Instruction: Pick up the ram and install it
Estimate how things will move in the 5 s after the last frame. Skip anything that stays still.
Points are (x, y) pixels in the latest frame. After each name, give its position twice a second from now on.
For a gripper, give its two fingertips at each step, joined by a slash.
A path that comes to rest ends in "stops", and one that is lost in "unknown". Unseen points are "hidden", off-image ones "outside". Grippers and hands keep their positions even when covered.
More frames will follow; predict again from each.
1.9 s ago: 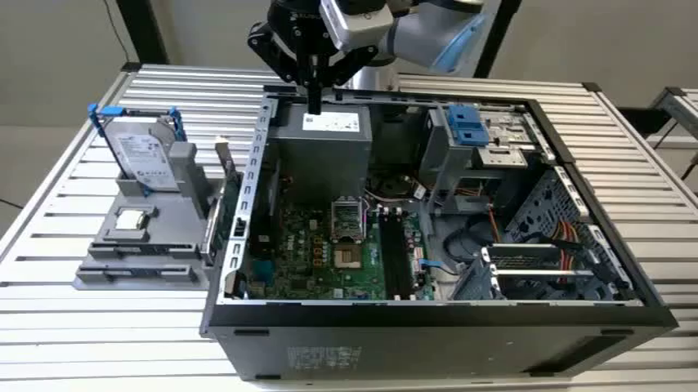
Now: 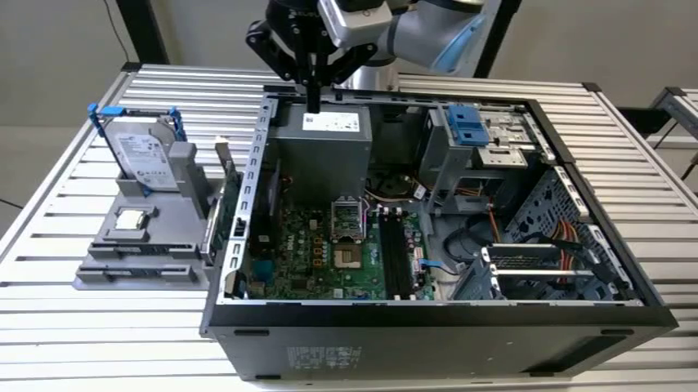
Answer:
gripper: (315, 109)/(315, 109) (310, 109)/(310, 109) (306, 109)/(306, 109) (301, 109)/(301, 109) (295, 109)/(295, 109) (292, 109)/(292, 109) (288, 109)/(288, 109) (284, 109)/(284, 109) (280, 109)/(280, 109) (276, 109)/(276, 109) (273, 109)/(273, 109)

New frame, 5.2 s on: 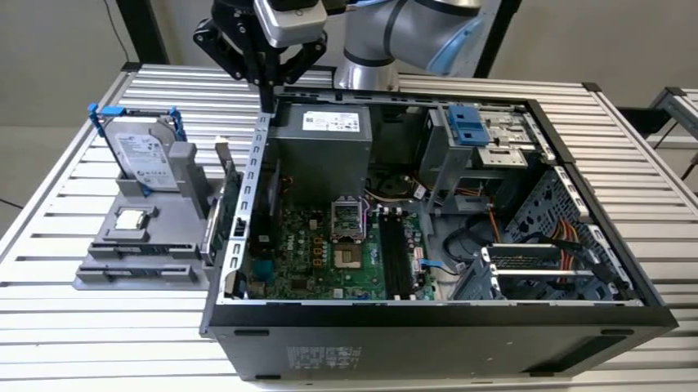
gripper: (271, 109)/(271, 109) (267, 109)/(267, 109) (262, 109)/(262, 109) (257, 108)/(257, 108) (254, 108)/(254, 108) (251, 108)/(251, 108) (247, 108)/(247, 108) (244, 108)/(244, 108) (240, 108)/(240, 108) (236, 108)/(236, 108) (232, 108)/(232, 108)

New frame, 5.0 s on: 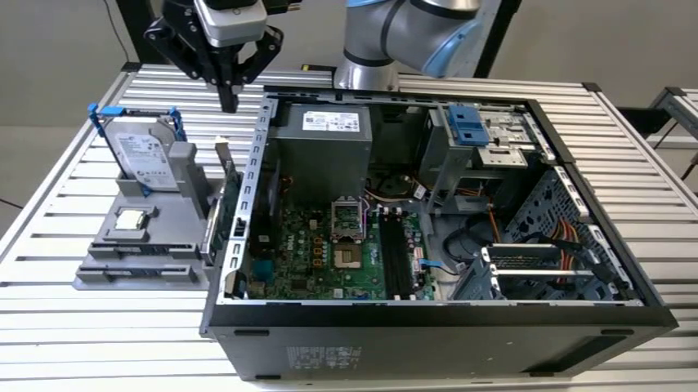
gripper: (232, 108)/(232, 108) (228, 108)/(228, 108) (225, 108)/(225, 108) (221, 108)/(221, 108) (218, 108)/(218, 108) (215, 108)/(215, 108) (211, 108)/(211, 108) (207, 108)/(207, 108) (202, 108)/(202, 108) (196, 108)/(196, 108) (190, 108)/(190, 108)

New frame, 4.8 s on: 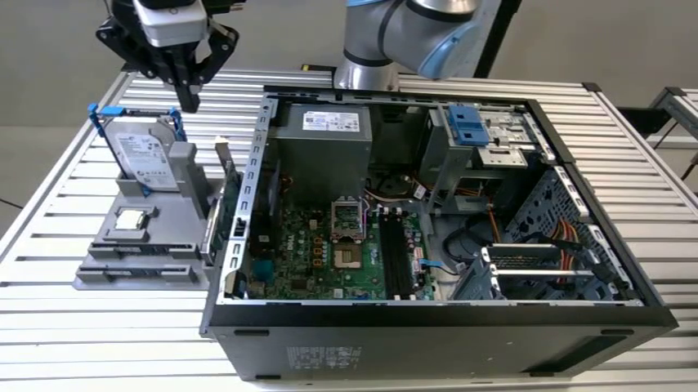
gripper: (192, 108)/(192, 108) (187, 108)/(187, 108) (182, 108)/(182, 108) (178, 107)/(178, 107) (173, 107)/(173, 107) (169, 107)/(169, 107) (165, 107)/(165, 107) (160, 107)/(160, 107) (156, 107)/(156, 107) (151, 107)/(151, 107) (146, 107)/(146, 107)

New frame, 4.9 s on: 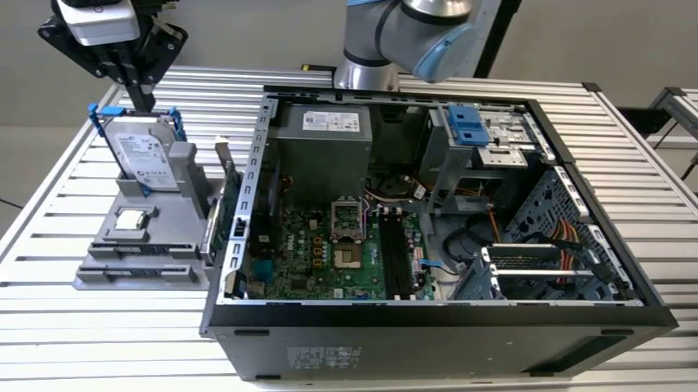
gripper: (147, 107)/(147, 107) (142, 107)/(142, 107) (137, 107)/(137, 107) (132, 107)/(132, 107) (127, 107)/(127, 107) (122, 107)/(122, 107) (117, 108)/(117, 108) (113, 108)/(113, 108) (109, 108)/(109, 108) stops

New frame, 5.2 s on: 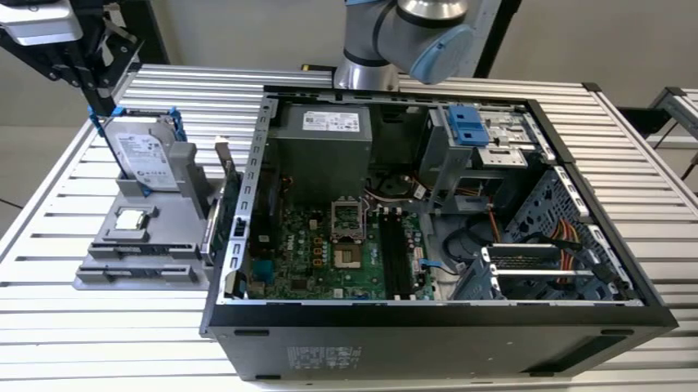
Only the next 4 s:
gripper: (107, 111)/(107, 111) (107, 111)/(107, 111) (107, 112)/(107, 112) (106, 114)/(106, 114) (104, 117)/(104, 117) (102, 121)/(102, 121) (101, 123)/(101, 123) stops

